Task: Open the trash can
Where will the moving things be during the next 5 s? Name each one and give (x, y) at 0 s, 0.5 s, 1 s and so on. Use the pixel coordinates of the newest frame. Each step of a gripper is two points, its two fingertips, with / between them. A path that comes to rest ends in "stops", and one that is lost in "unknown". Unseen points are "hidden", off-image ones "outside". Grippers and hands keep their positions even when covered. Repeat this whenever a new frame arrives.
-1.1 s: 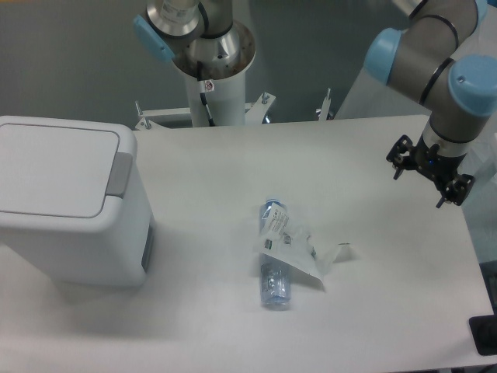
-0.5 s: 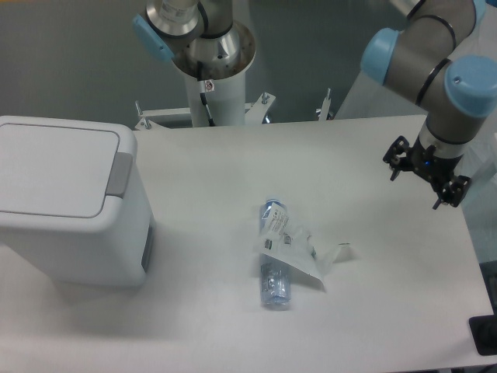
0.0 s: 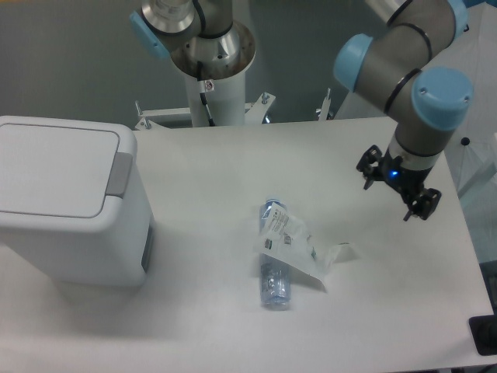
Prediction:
white trash can lid: (54, 170) (54, 170) (54, 170) (54, 170) (54, 170) (54, 170) (54, 170) (54, 170) (54, 170) (54, 170) (32, 152)
gripper: (402, 217)/(365, 188) (388, 222)/(346, 198) (373, 222)/(327, 204) (343, 226)/(291, 211) (324, 227)/(267, 216) (259, 220)/(199, 207) (206, 196)/(149, 181) (190, 189)/(134, 172) (179, 190)/(125, 173) (181, 195)/(127, 178) (181, 196)/(127, 179)

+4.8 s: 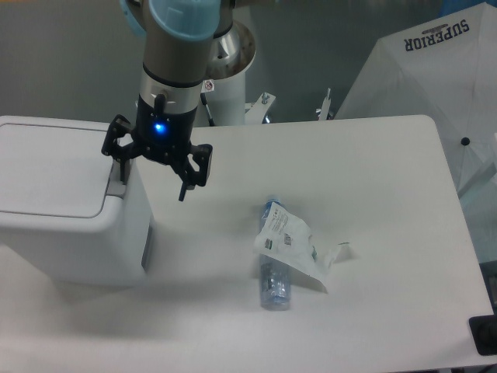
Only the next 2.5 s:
white trash can lid: (54, 170) (4, 128) (2, 136) stops
gripper: (180, 196)/(127, 178) (181, 197)/(127, 179) (185, 201)/(130, 184) (275, 211)/(219, 203) (350, 222)/(299, 213) (400, 233)/(352, 220)

